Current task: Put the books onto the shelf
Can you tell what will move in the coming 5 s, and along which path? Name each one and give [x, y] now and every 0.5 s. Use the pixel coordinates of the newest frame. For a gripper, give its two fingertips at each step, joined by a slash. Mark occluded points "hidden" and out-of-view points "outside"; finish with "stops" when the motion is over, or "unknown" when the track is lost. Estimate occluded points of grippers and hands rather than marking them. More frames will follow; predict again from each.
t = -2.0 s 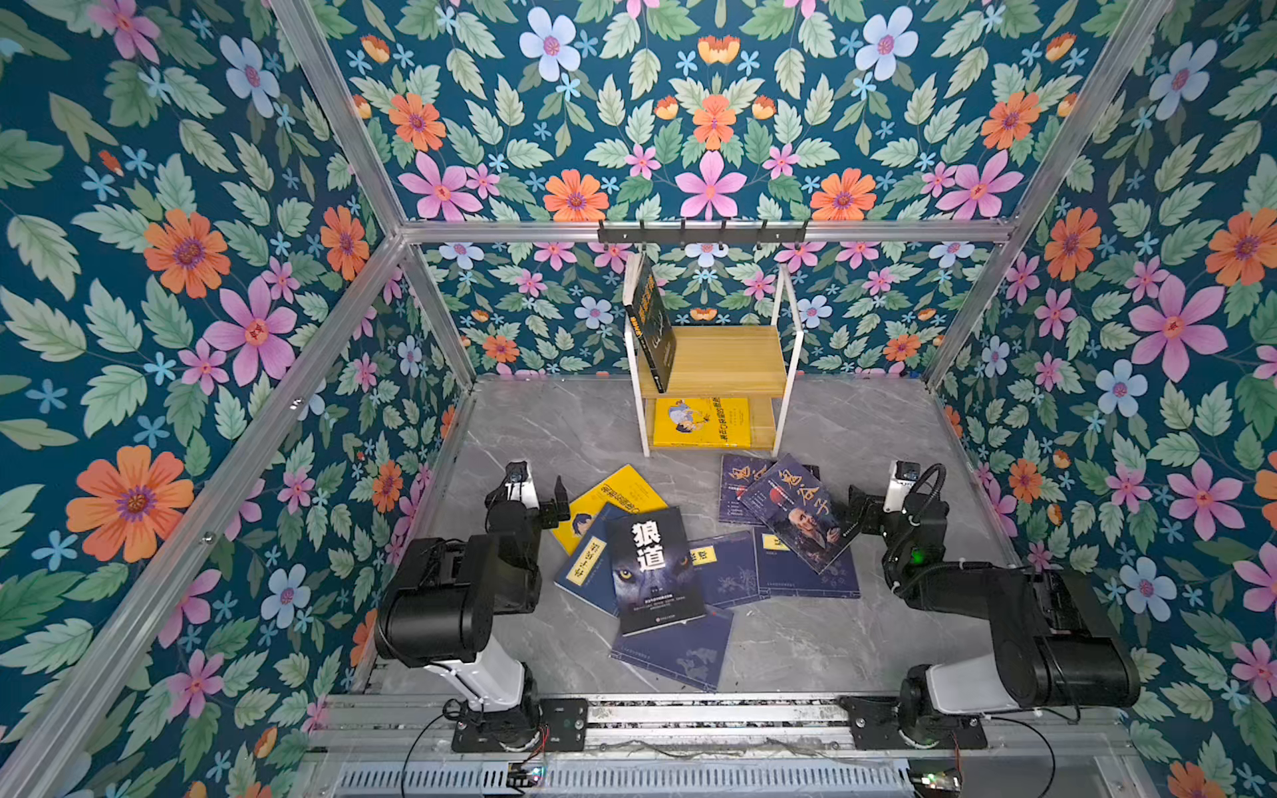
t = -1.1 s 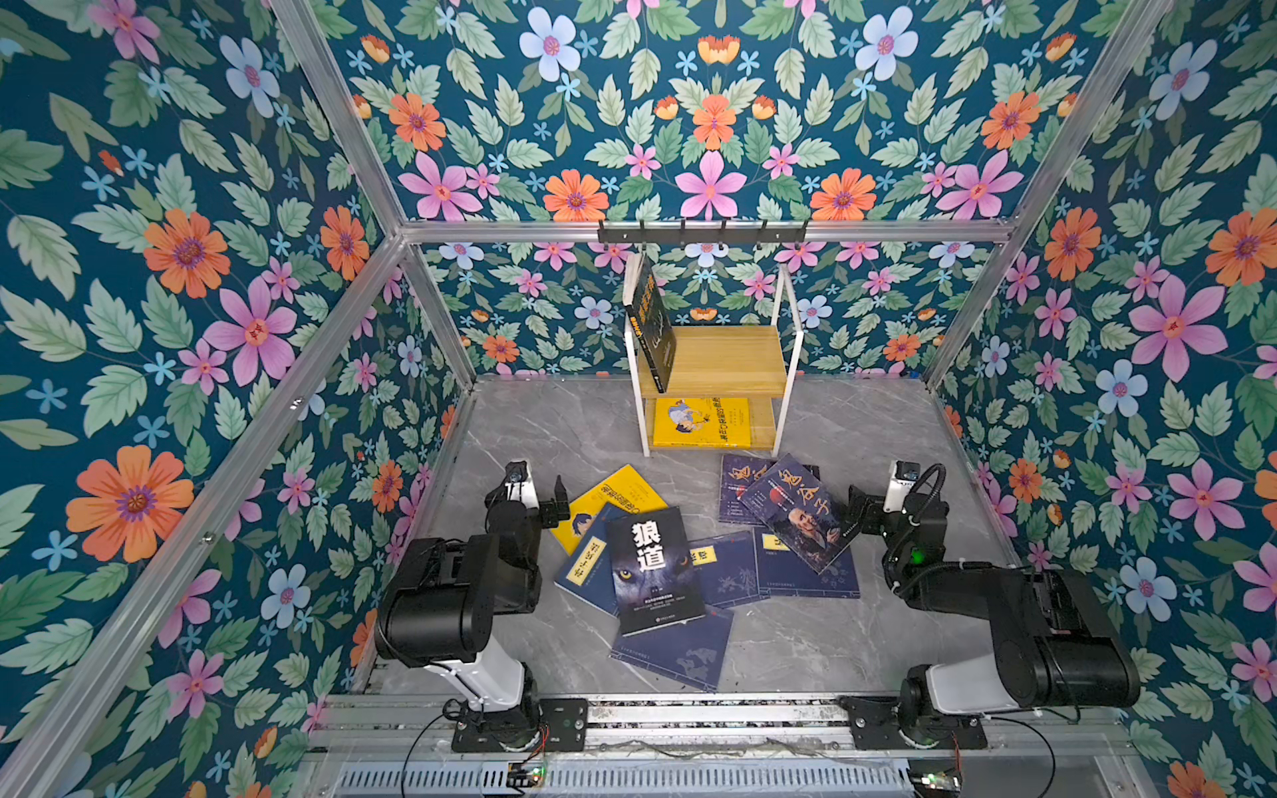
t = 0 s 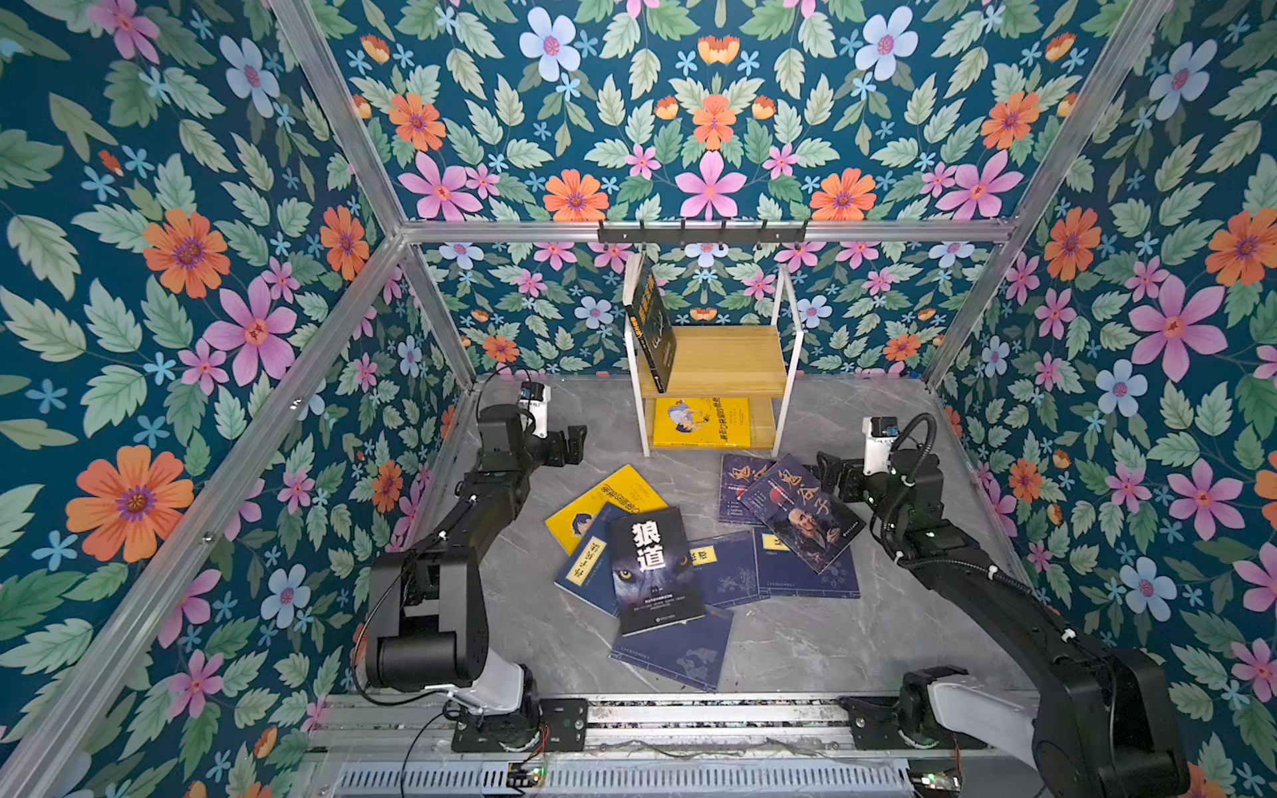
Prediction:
black book with wolf cover: [654, 569] [654, 569] [654, 569] [654, 569] [655, 569] [657, 567] [656, 548] [656, 504] [667, 440] [673, 406] [674, 409]
robot's left gripper: [540, 425]/[584, 429] [572, 496]/[606, 482] [598, 530]/[627, 512] [606, 538]/[633, 517] [612, 534]/[633, 516] [616, 525]/[627, 517] [623, 516]/[625, 514] [631, 452]/[633, 451] [642, 383]/[644, 384] [644, 345]/[646, 348] [646, 354]/[647, 357]
robot's right gripper: [819, 456]/[866, 454] [734, 491]/[771, 488] [695, 531]/[722, 533] [682, 553]/[698, 555] [682, 563]/[693, 564] [680, 561]/[691, 562] [680, 557]/[691, 558] [696, 500]/[714, 502] [719, 458]/[747, 451] [720, 412]/[738, 388] [706, 409]/[711, 380]

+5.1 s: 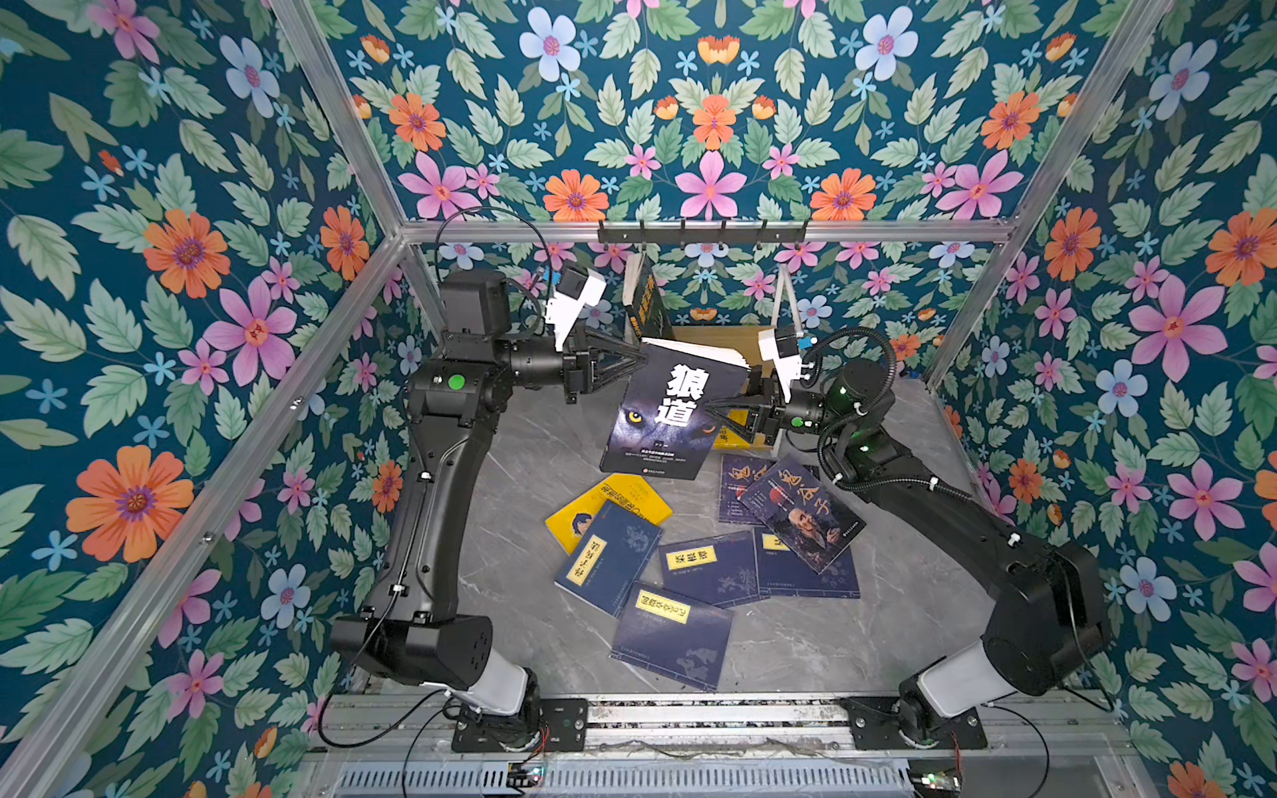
black book with wolf cover: [674, 409] [678, 423] [690, 487] [686, 486] [680, 481] [667, 464] [659, 455] [652, 439] [651, 437] [657, 440] [672, 431]
robot's left gripper: [646, 354]/[647, 357] [615, 330]/[634, 363] [620, 365]/[642, 412] [661, 427]/[672, 475] [671, 461]/[671, 464] [654, 452]/[657, 457] [640, 446]/[643, 449] [626, 439]/[630, 438] [620, 435]/[622, 433] [619, 436]/[625, 431] [596, 427]/[618, 419]
robot's right gripper: [705, 404]/[709, 381] [712, 409]/[712, 404] [713, 467]/[714, 462] [704, 478]/[705, 473] [701, 467]/[701, 461] [708, 474]/[723, 439] [686, 495]/[708, 458] [648, 501]/[673, 469] [636, 488]/[662, 459] [650, 459]/[652, 456] [682, 466]/[688, 462]

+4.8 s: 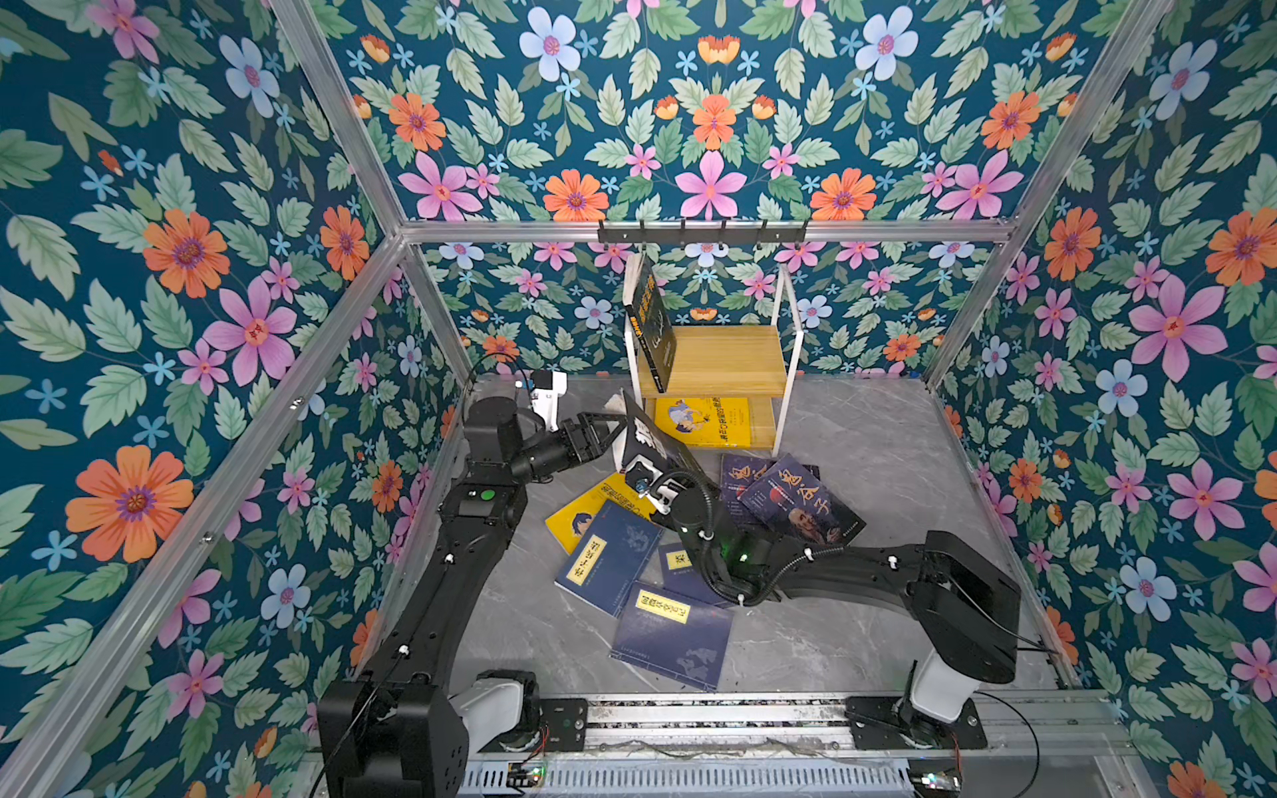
black book with wolf cover: [664, 443] [682, 413] [714, 329] [678, 313] [666, 323] stops
robot's left gripper: [609, 427]/[626, 419] [582, 431]/[612, 424] [573, 433]/[610, 428] stops
robot's right gripper: [665, 464]/[670, 459] [704, 450]/[711, 446] [716, 361]/[723, 360] [684, 334]/[691, 333] [675, 336]/[685, 335] [674, 348]/[692, 345] [674, 342]/[680, 341] [660, 350]/[678, 347] [656, 372]/[676, 362] [700, 354]/[703, 354] [692, 357]/[693, 357]

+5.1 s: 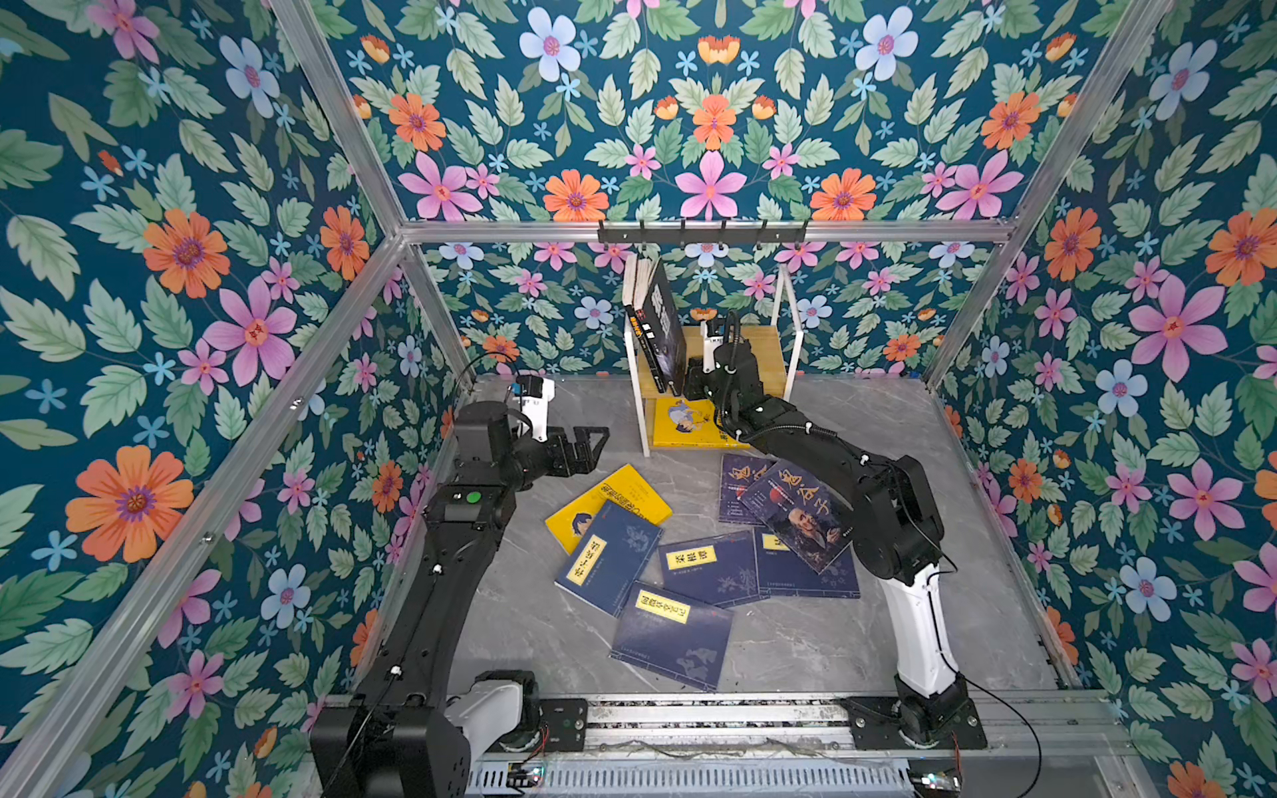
robot's left gripper: [565, 430]/[608, 432] [566, 430]/[608, 432] [566, 430]/[608, 432] [566, 430]/[608, 432] [567, 431]/[609, 433] [566, 434]/[608, 437] [569, 447]/[609, 455] [618, 486]/[647, 513] [642, 540]/[658, 572] [639, 565]/[649, 591] [637, 579]/[642, 593]
robot's right gripper: [691, 359]/[692, 359] [684, 355]/[685, 355] [681, 353]/[682, 353] [679, 352]/[681, 351] [684, 360]/[694, 359] [683, 399]/[710, 394] [693, 495]/[730, 477] [706, 608]/[729, 564] [685, 679]/[691, 622] [668, 688]/[672, 635] [668, 688]/[672, 636]

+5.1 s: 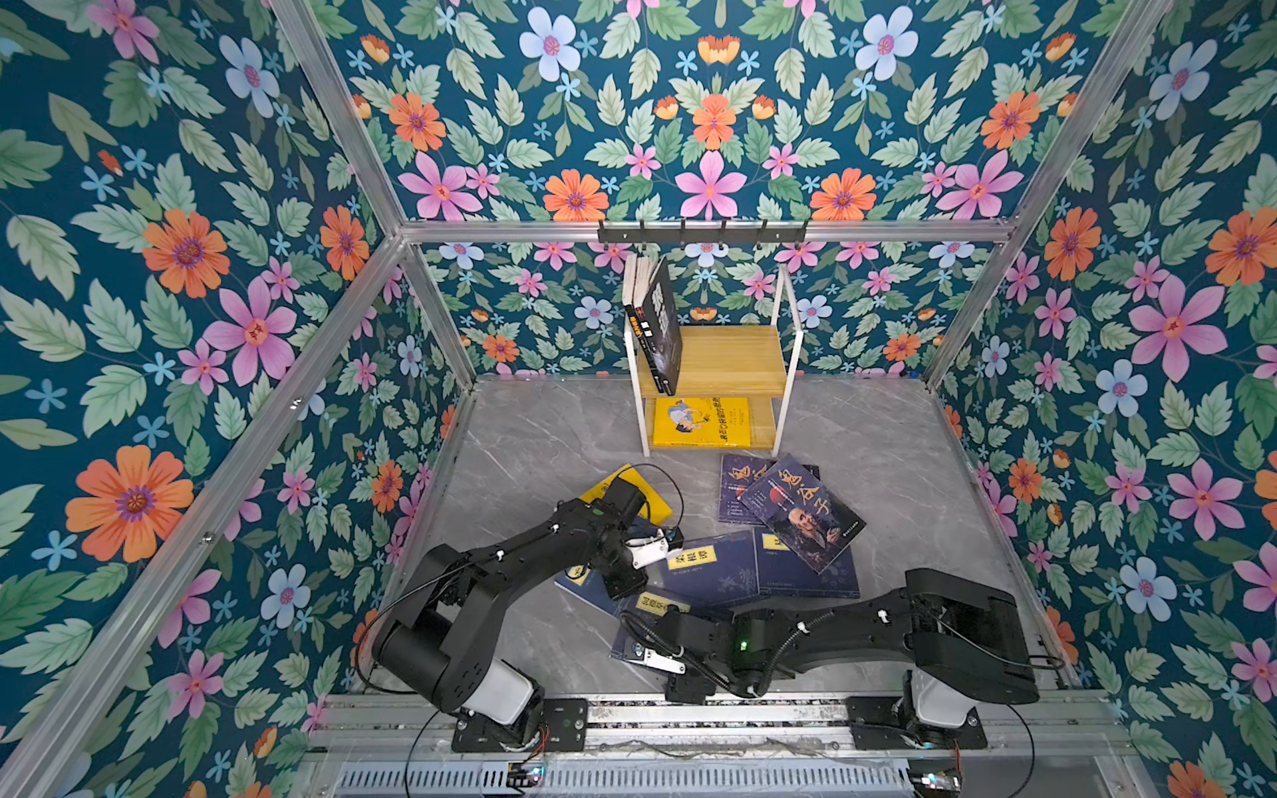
navy book with yellow label: [672, 634] [683, 629] [697, 609] [704, 592] [707, 579] [716, 545] [717, 497] [712, 452] [706, 439] stops
robot's left gripper: [639, 583]/[643, 593] [645, 591]/[646, 594] [647, 590]/[649, 594] [648, 589]/[649, 593] [639, 546]/[649, 561] [598, 506]/[620, 522] [565, 487]/[602, 499] stops
robot's right gripper: [668, 686]/[672, 635] [668, 671]/[669, 622] [685, 640]/[679, 600] [682, 608]/[681, 601] [689, 593]/[689, 589] [708, 553]/[708, 549] [702, 493]/[702, 489] [692, 454]/[692, 451] [687, 443]/[687, 440] stops

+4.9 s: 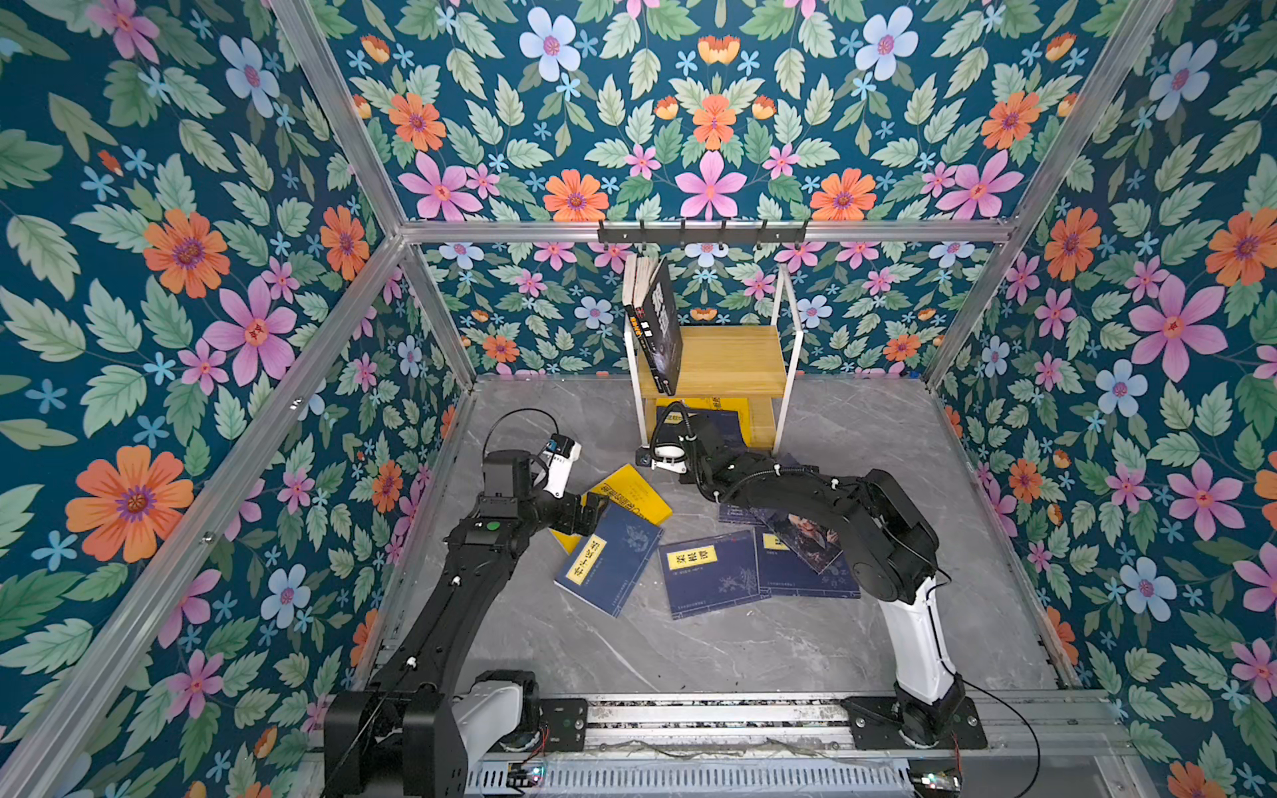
robot's right gripper: [684, 445]/[684, 442] [680, 465]/[680, 442] [684, 470]/[685, 441] [688, 463]/[690, 438] [689, 453]/[690, 435] [702, 456]/[703, 437] [706, 447]/[707, 432] [706, 443]/[707, 428] [693, 441]/[694, 425] stops

